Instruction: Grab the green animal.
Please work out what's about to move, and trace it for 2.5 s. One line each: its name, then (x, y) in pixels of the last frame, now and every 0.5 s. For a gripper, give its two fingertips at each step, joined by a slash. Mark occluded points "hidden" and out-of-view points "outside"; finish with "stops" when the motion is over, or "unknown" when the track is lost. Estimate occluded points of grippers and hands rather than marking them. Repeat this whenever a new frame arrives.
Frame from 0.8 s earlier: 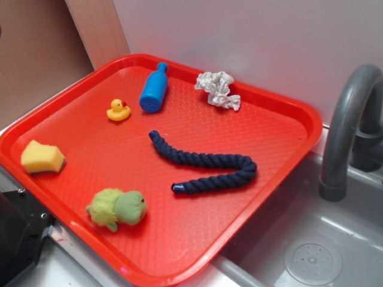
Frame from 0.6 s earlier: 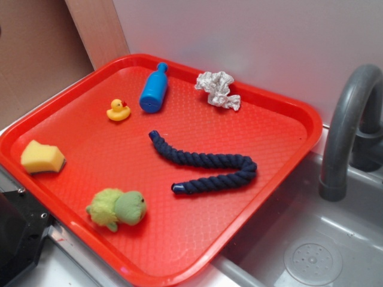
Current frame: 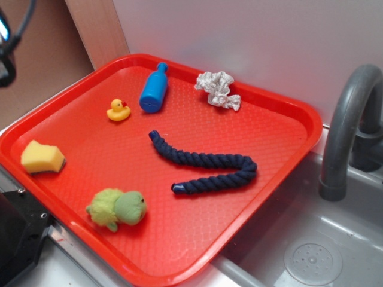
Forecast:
green plush turtle: (117, 209) (117, 209) (117, 209) (123, 208) (116, 164) (106, 93)
robot gripper: outside (84, 172)/(84, 124) (93, 215)/(101, 164) (113, 234)/(116, 200) (117, 185)/(111, 164) (114, 108)/(101, 93)

